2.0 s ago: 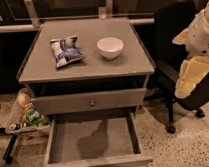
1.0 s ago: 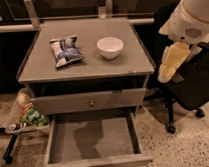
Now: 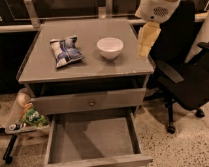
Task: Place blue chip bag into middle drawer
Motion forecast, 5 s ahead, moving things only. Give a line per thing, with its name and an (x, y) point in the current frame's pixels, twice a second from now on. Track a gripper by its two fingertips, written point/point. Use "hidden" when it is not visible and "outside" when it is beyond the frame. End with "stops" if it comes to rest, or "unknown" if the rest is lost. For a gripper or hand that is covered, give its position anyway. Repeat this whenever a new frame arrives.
robot gripper: (141, 59)/(139, 49) (131, 54)/(130, 44) (112, 41)/(111, 32) (97, 41)/(96, 31) (92, 39)/(91, 30) (81, 40)/(81, 32) (74, 43)/(74, 35) (70, 47)/(70, 38) (66, 53)/(66, 44) (64, 57)/(64, 47) (62, 61)/(63, 50)

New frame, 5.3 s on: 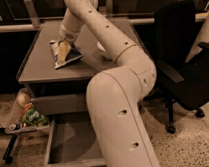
blue chip bag: (65, 53) (65, 52) (65, 52) (63, 51) (63, 49) (62, 50) (61, 54) (57, 72) (58, 82) (60, 93) (61, 120)
robot gripper: (60, 63)/(62, 51) (60, 62)/(62, 54) (60, 61)/(61, 56) (58, 59)/(60, 55) (56, 57)/(58, 53) (54, 59)/(56, 55) (53, 64)/(55, 59) (46, 82)/(48, 77) (46, 93)/(48, 88) (48, 104)/(51, 99) (49, 129)/(52, 123)

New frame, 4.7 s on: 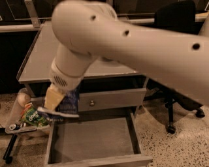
blue chip bag: (60, 99) (63, 126) (69, 142) (71, 143) (77, 144) (82, 143) (83, 143) (82, 140) (82, 139) stops
robot gripper: (48, 110)/(51, 105) (51, 134)/(54, 129) (57, 150)/(60, 145) (59, 150)/(62, 145) (67, 148)/(69, 144) (73, 147)/(75, 143) (74, 146)/(76, 142) (75, 142)/(76, 138) (75, 141)/(76, 137) (75, 140)/(76, 136) (74, 141)/(76, 136)

